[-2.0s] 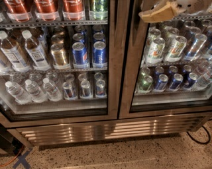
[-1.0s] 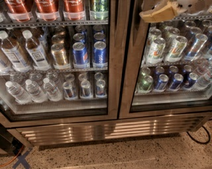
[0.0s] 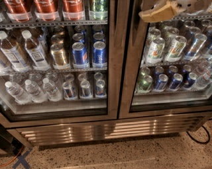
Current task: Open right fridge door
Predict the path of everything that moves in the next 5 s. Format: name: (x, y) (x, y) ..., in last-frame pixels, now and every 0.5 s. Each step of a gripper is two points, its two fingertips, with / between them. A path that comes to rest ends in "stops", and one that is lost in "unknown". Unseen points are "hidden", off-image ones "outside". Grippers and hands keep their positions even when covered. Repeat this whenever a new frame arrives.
robot gripper: (139, 14)/(141, 7) (140, 14)/(142, 7) (140, 14)/(142, 7) (140, 14)/(142, 7) (140, 14)/(142, 7) (139, 13)/(141, 7) (139, 13)/(141, 7) (140, 13)/(142, 7) (140, 14)/(141, 5) (141, 18)/(142, 2) (144, 27)/(146, 1)

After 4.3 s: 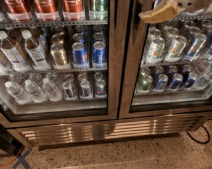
robot gripper: (139, 15)/(141, 2) (143, 24)/(145, 1) (147, 33)/(148, 1) (149, 40)/(152, 0) (150, 41)/(152, 0) (150, 42)/(153, 0) (148, 39)/(152, 0) (147, 39)/(151, 0) (148, 40)/(152, 0) (148, 41)/(151, 0) (148, 42)/(150, 1)

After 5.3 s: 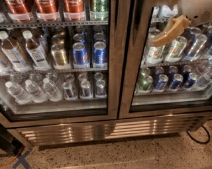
robot gripper: (148, 43)/(150, 2) (148, 44)/(150, 2) (148, 44)/(149, 2) (147, 45)/(148, 2) (149, 48)/(149, 1) (149, 49)/(150, 1) (146, 47)/(148, 0) (141, 43)/(145, 0) (134, 28)/(142, 0) (136, 15)/(142, 0) (137, 10)/(142, 0)

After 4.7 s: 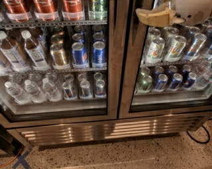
robot gripper: (136, 11)/(142, 0) (137, 10)/(142, 0) (138, 9)/(142, 0) (139, 7)/(140, 0) (140, 7)/(140, 1) (140, 6)/(139, 1) (140, 6)/(139, 1) (140, 6)/(140, 0) stops

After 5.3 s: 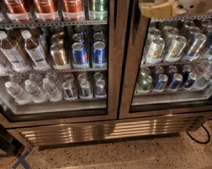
robot gripper: (139, 4)/(140, 0) (139, 4)/(139, 0) (139, 4)/(139, 0) (139, 4)/(139, 0) (139, 4)/(139, 0) (139, 3)/(140, 0) (139, 3)/(140, 0) (139, 3)/(139, 0) (139, 3)/(139, 0) (138, 5)/(139, 0) (136, 12)/(139, 1)

